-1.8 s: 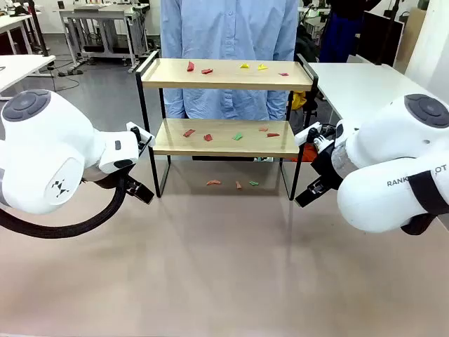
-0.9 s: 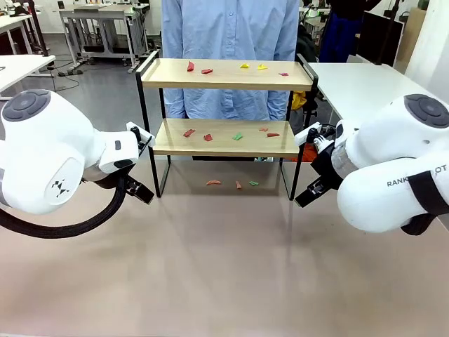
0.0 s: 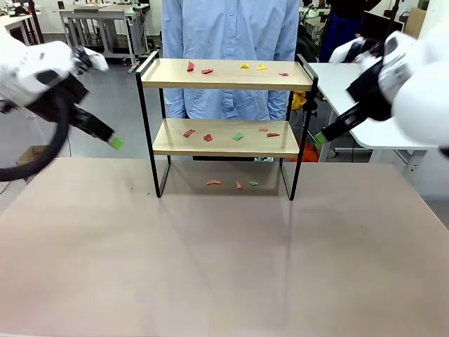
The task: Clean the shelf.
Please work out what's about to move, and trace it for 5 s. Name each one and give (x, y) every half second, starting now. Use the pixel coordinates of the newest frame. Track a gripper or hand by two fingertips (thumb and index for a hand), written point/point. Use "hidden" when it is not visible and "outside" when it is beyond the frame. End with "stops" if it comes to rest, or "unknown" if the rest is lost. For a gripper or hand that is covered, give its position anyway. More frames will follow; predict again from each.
teal microfiber duster: hidden hidden hidden hidden hidden hidden hidden hidden (288, 125) (313, 80) (335, 71)
hand on the right: outside outside outside outside outside outside outside outside (283, 119)/(290, 129) (313, 66)/(319, 82) (345, 62)/(341, 85)
robot's left gripper: (116, 145)/(98, 133) (82, 130)/(83, 115) (82, 129)/(85, 114) (79, 121)/(80, 109) (70, 117)/(75, 108) (75, 135)/(82, 120) (76, 141)/(83, 123) stops
robot's right gripper: (345, 121)/(320, 137) (375, 111)/(369, 129) (374, 112)/(369, 130) (377, 111)/(373, 128) (389, 109)/(396, 125) (380, 120)/(390, 133) (381, 122)/(392, 133) stops

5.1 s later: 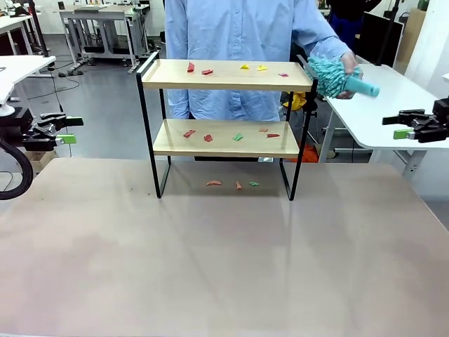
teal microfiber duster: (337, 78) (340, 72) (342, 71) (340, 70) (336, 69) (335, 68) (335, 68) (334, 69) (333, 69) (334, 68) (337, 67)
robot's right gripper: (383, 122)/(394, 134) (383, 122)/(394, 134) (383, 122)/(394, 134) (402, 103)/(409, 111) (433, 60)/(419, 64) (423, 64)/(403, 66) (425, 61)/(402, 63) (381, 61)/(349, 64) (375, 81)/(343, 83) (365, 91)/(351, 92) (360, 94)/(356, 94)

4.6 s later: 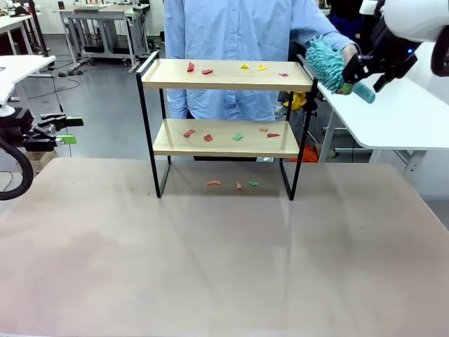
teal microfiber duster: (334, 68) (337, 67) (341, 66) (344, 65) (344, 71) (344, 72) (356, 80) (405, 107) (380, 178) (347, 208) (321, 215)
hand on the right: (347, 69)/(340, 93) (349, 78)/(344, 98) (350, 87)/(349, 104) (351, 95)/(354, 110) outside outside outside outside outside outside outside
robot's right gripper: (362, 93)/(353, 93) (359, 93)/(358, 93) (367, 91)/(363, 92) (369, 86)/(364, 87) (369, 92)/(364, 92) (369, 92)/(364, 92) (383, 95)/(378, 95) outside outside (421, 171)/(423, 175) (385, 182)/(387, 185)

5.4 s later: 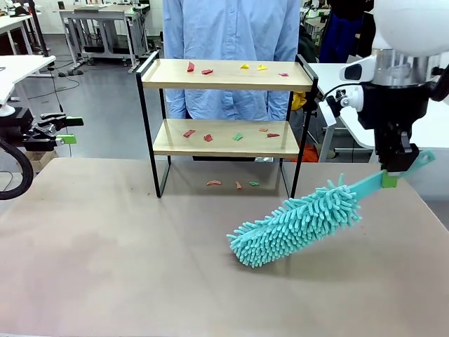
teal microfiber duster: (316, 217) (316, 217) (316, 217) (316, 217) (316, 217) (314, 213) (304, 186) (281, 124) (246, 77) (247, 79) (193, 27)
robot's right gripper: (386, 182)/(387, 185) (386, 182)/(388, 185) (386, 182)/(388, 185) (386, 182)/(388, 185) (386, 182)/(388, 185) (386, 182)/(388, 185) (390, 166)/(391, 169) (370, 112)/(368, 114) (306, 86)/(300, 86) (303, 86)/(297, 87) (219, 38)/(210, 37)

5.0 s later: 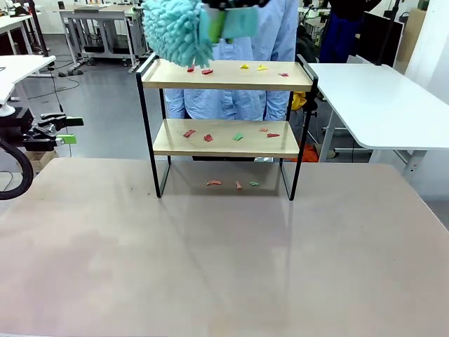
teal microfiber duster: (193, 27) (183, 37) (173, 48) (163, 58) (162, 65) (166, 65) (200, 61) (239, 62) (282, 58) (299, 51) (296, 30)
wide red paper scrap: (191, 67) (191, 67) (191, 67) (191, 67) (191, 67) (191, 67) (218, 67) (255, 68) (292, 69) hidden hidden
narrow red paper scrap: (207, 72) (207, 72) (207, 72) (207, 72) (207, 72) (207, 72) (218, 71) (257, 71) (292, 72) hidden hidden
yellow paper scrap: (244, 66) (244, 66) (244, 66) (244, 66) (244, 66) (244, 66) (246, 66) (262, 66) (294, 85) (284, 163) (281, 168)
yellow paper scrap: (262, 67) (262, 67) (262, 67) (262, 67) (262, 67) (262, 67) (262, 67) (269, 67) (300, 67) hidden hidden
robot's right gripper: (219, 38)/(210, 37) (173, 49)/(165, 47) (161, 53)/(154, 51) (159, 68)/(153, 66) (158, 75)/(152, 74) (161, 74)/(155, 73) (198, 71)/(192, 69) (240, 75)/(234, 74) (290, 74)/(284, 73) (315, 61)/(309, 60) (312, 62)/(306, 62)

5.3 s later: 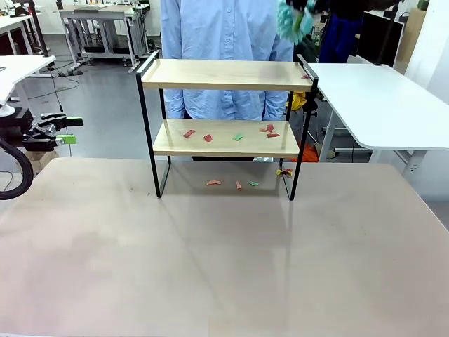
teal microfiber duster: (295, 18) (256, 15) (233, 67) (250, 134) (279, 191) (290, 219) stops
robot's right gripper: (302, 26)/(296, 25) (277, 27)/(272, 24) (296, 74)/(293, 73) (329, 130)/(327, 132) (357, 180)/(356, 183) (369, 206)/(370, 209) stops

